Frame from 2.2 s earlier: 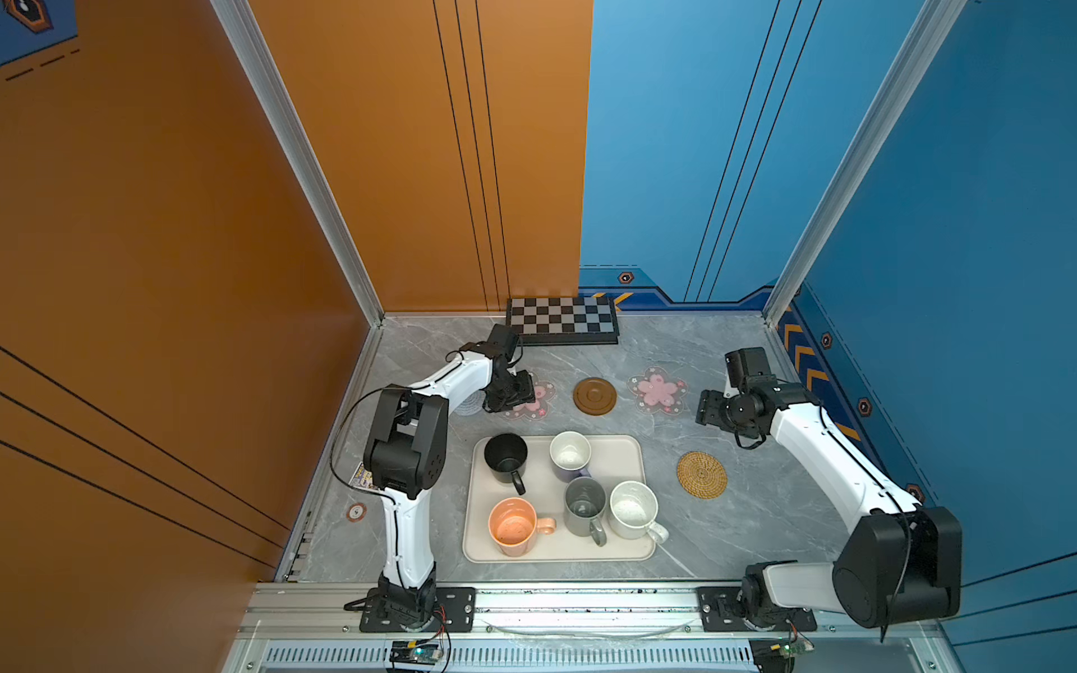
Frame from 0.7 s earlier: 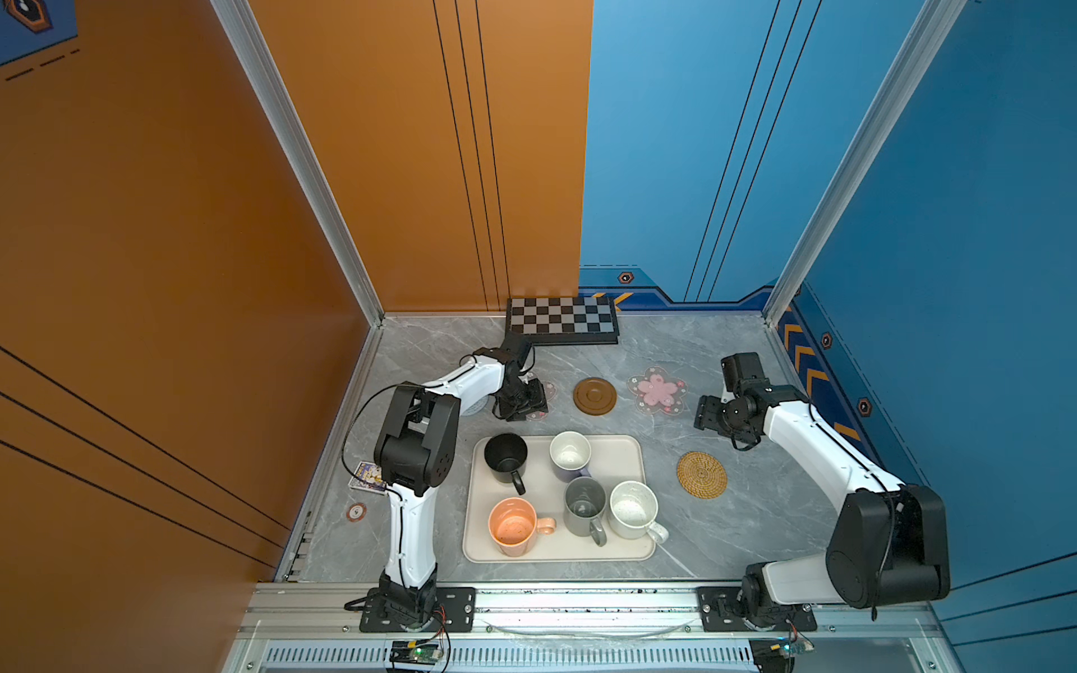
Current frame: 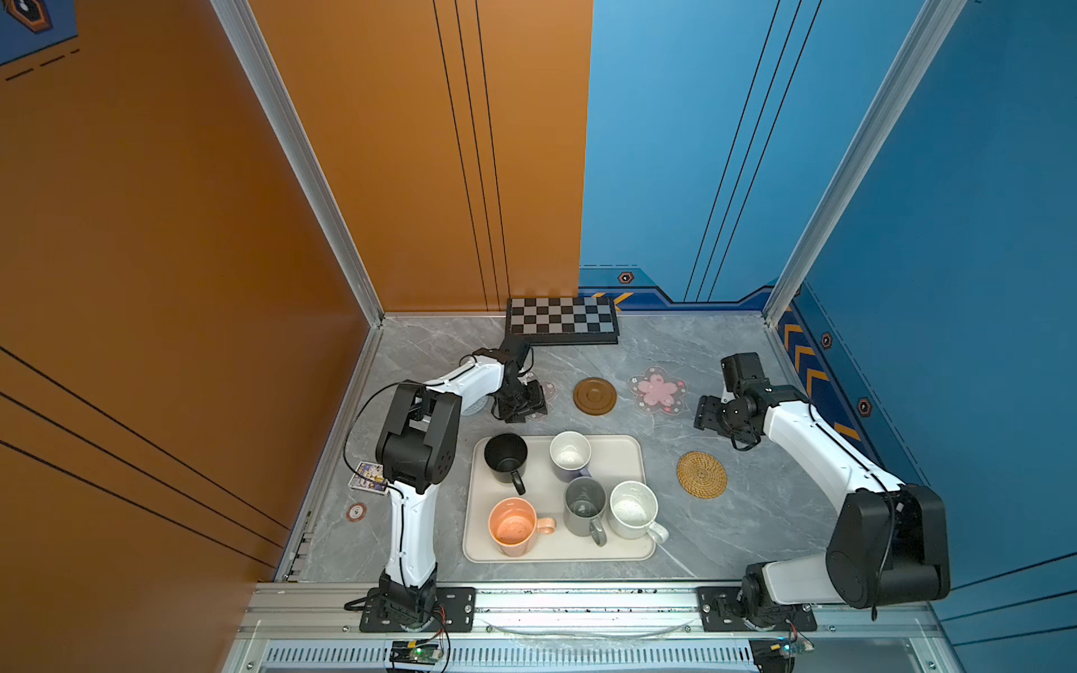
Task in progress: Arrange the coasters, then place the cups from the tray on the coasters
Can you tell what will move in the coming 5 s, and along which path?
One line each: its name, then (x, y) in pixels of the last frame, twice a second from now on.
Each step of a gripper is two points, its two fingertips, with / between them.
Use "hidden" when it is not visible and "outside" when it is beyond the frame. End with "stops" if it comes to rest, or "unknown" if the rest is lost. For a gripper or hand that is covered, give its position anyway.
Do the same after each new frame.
round woven tan coaster: (702, 474) (702, 474) (702, 474) (702, 474) (702, 474) (702, 474) (702, 474) (702, 470) (708, 458) (717, 444) (730, 434)
robot's left gripper: (527, 420)/(547, 413) (529, 419)/(550, 412) (531, 407)/(552, 400) (512, 385)/(534, 379) (494, 388)/(519, 383) (489, 395)/(515, 390) (489, 396)/(515, 391) (487, 398)/(512, 393) (482, 397)/(507, 392) stops
robot's right gripper: (698, 420)/(730, 430) (698, 422)/(730, 433) (697, 423)/(729, 434) (699, 425)/(731, 436) (699, 452)/(729, 461) (705, 469)/(710, 471) (700, 479)/(701, 479) (700, 479)/(701, 479) (700, 462)/(700, 462) (715, 450)/(715, 450) (729, 438)/(729, 439)

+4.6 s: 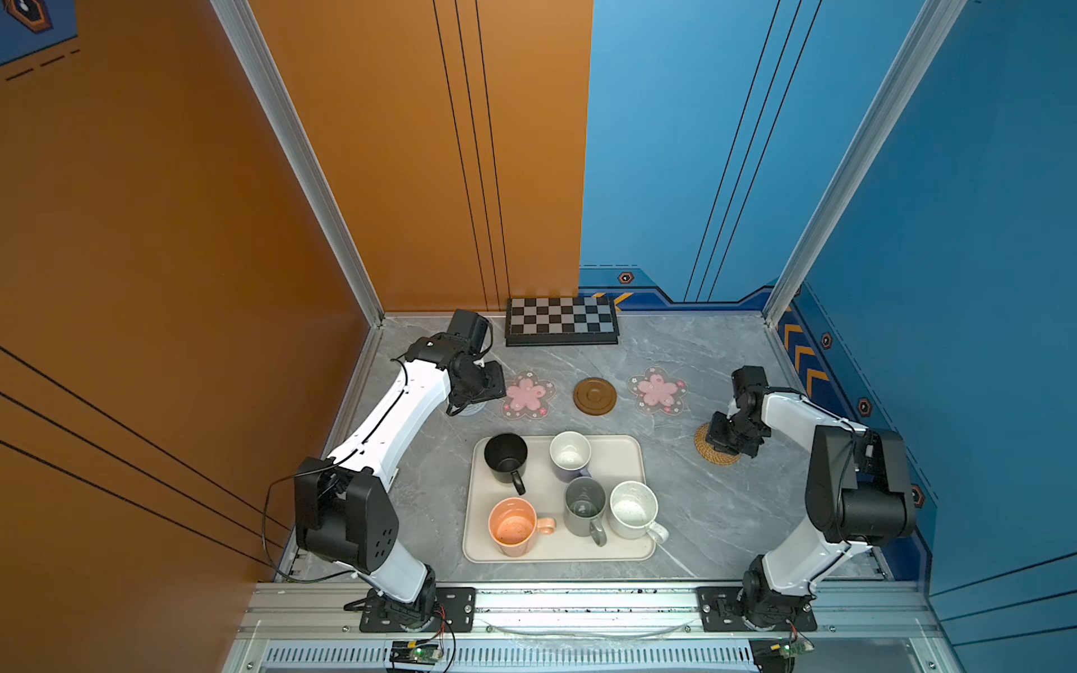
round woven tan coaster: (719, 442) (732, 432) (732, 419) (727, 409) (720, 402) stops
robot's right gripper: (716, 449)/(717, 449) (730, 436)/(731, 437) (729, 422)/(730, 423) (721, 410)/(722, 410) (713, 404)/(714, 404) (715, 404)/(715, 405) (721, 405)/(721, 406) (721, 402)/(722, 402) (720, 401)/(721, 401) (715, 400)/(720, 401) (718, 390)/(724, 392)

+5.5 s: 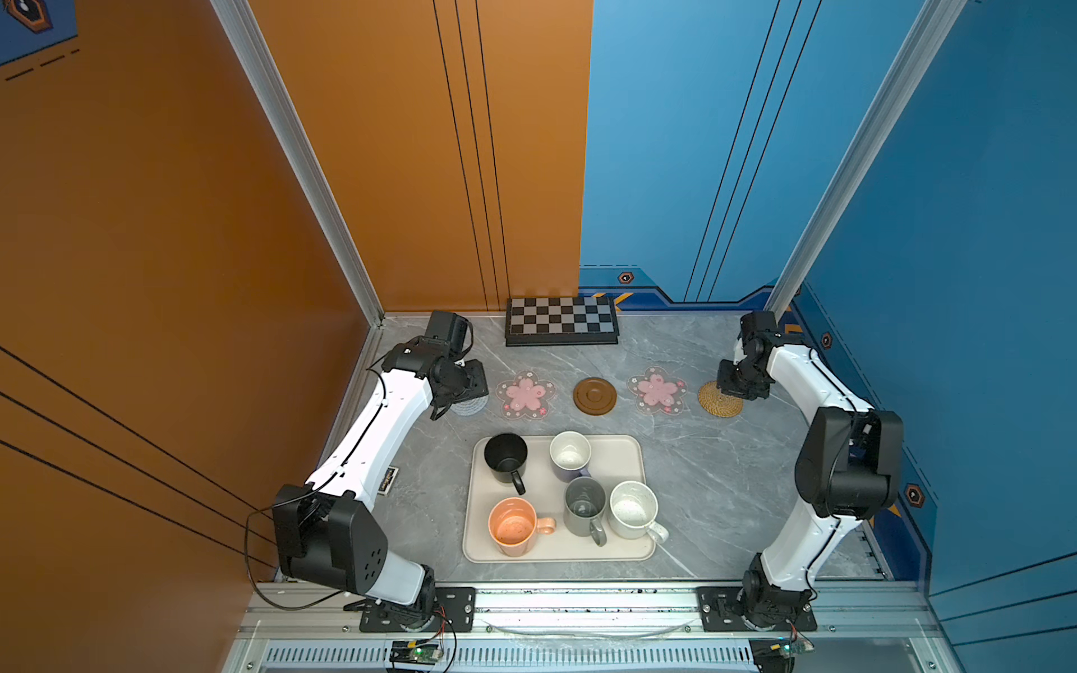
robot's left gripper: (457, 394)/(483, 387) (420, 396)/(451, 391) (384, 395)/(425, 390) (373, 395)/(422, 382) (358, 408)/(405, 389) (364, 416)/(409, 397) (382, 416)/(425, 396) (396, 413)/(437, 396) (405, 410)/(446, 394) (414, 405)/(455, 391) (415, 408)/(456, 393)
robot's right gripper: (723, 391)/(733, 393) (741, 376)/(756, 381) (753, 373)/(775, 383) (748, 370)/(784, 386) (749, 372)/(791, 392) (748, 386)/(790, 407) (723, 388)/(762, 404) (668, 418)/(704, 423) (656, 462)/(693, 462) (660, 524)/(694, 518) (648, 539)/(676, 530)

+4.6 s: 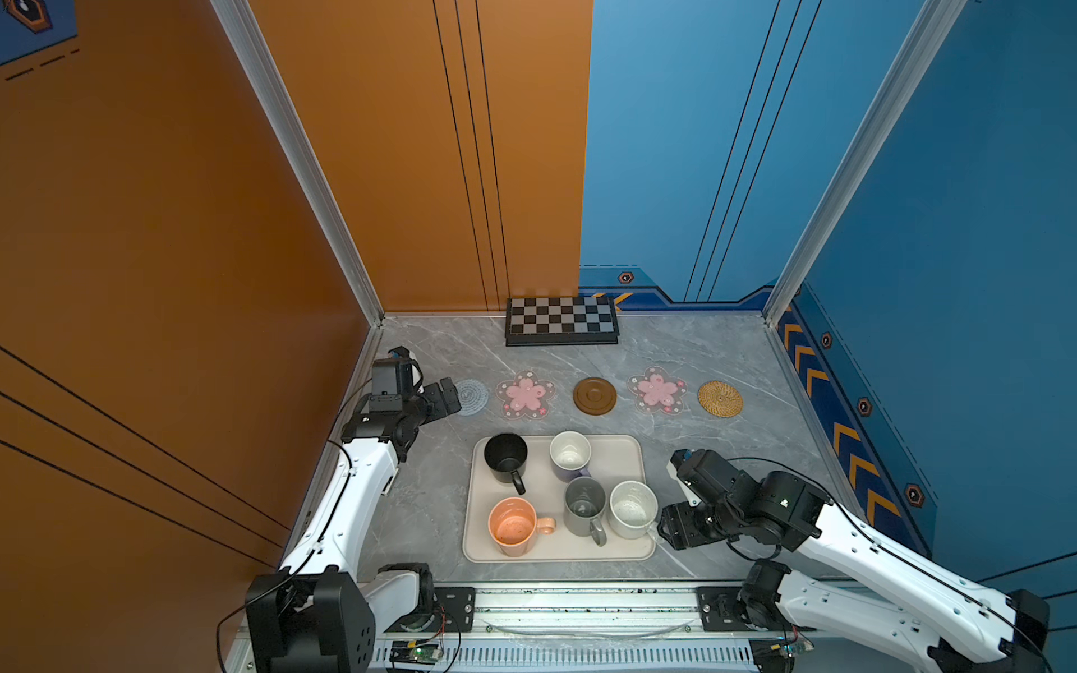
large white mug: (634, 510) (634, 506) (635, 498) (635, 490) (651, 473) (676, 445) (696, 411) (723, 389) (729, 384) stops
robot's left gripper: (415, 405)/(456, 391) (415, 408)/(456, 394) (418, 412)/(458, 397) (419, 412)/(459, 397) (419, 408)/(459, 393) (415, 401)/(457, 386) (415, 402)/(456, 387) (415, 399)/(457, 383) (415, 395)/(456, 378) (416, 391)/(457, 373) (422, 387)/(462, 370)
robot's right gripper: (660, 532)/(691, 525) (646, 536)/(671, 528) (647, 530)/(653, 528) (641, 525)/(648, 523) (651, 513)/(657, 511) (683, 476)/(690, 475) (699, 437)/(706, 437) (727, 410)/(734, 410) (745, 403)/(752, 403) (740, 398)/(747, 398) (738, 396)/(745, 396)

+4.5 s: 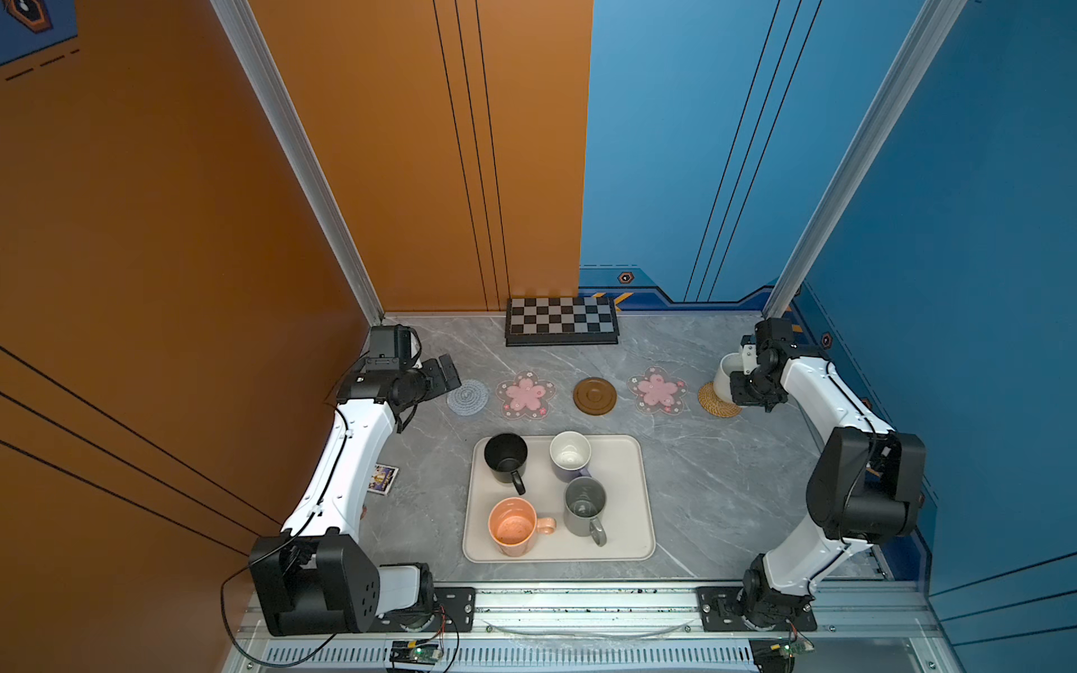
robot's left gripper: (416, 391)/(457, 373) (422, 387)/(462, 370) (423, 386)/(463, 369) (425, 386)/(465, 369) (427, 386)/(467, 370) (429, 387)/(469, 370) (432, 385)/(471, 368) stops

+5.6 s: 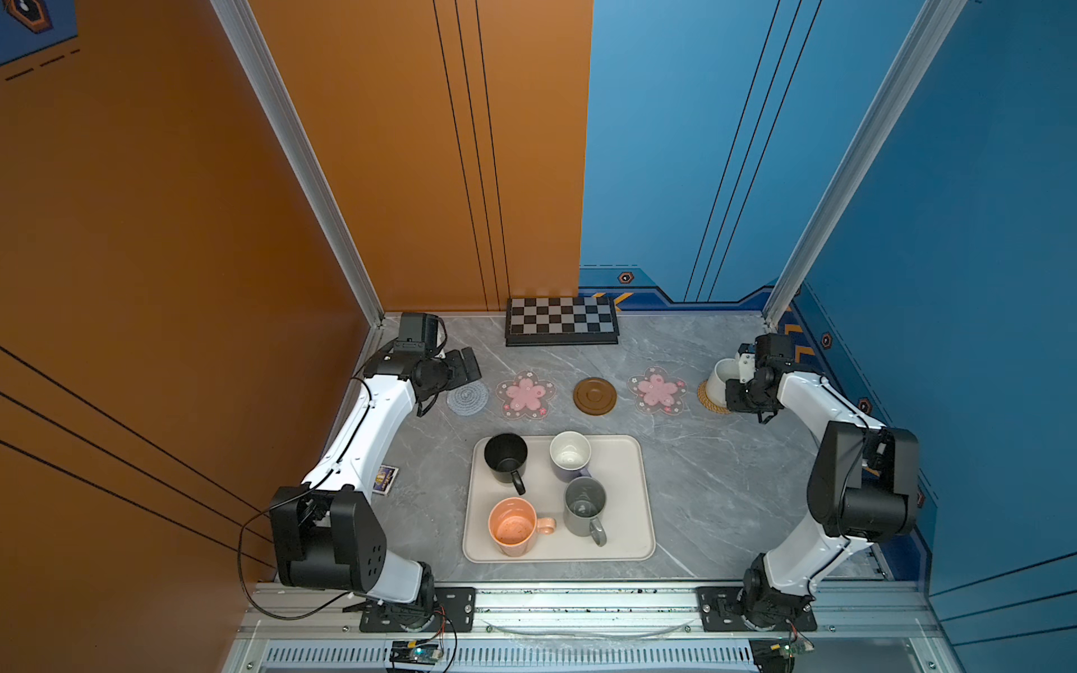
robot's left gripper: (439, 384)/(478, 368) (442, 384)/(480, 369) (443, 384)/(482, 369) (441, 382)/(480, 366) (442, 386)/(481, 370) (451, 417)/(494, 405) (467, 457)/(514, 449) (479, 481)/(525, 472) (495, 484)/(535, 475) (508, 481)/(524, 477) (512, 481)/(519, 480)
robot's right gripper: (731, 402)/(737, 403) (729, 406)/(740, 407) (731, 411)/(742, 412) (734, 412)/(742, 413) (730, 413)/(749, 415) (727, 393)/(749, 395) (707, 395)/(733, 394) (706, 404)/(734, 403) stops

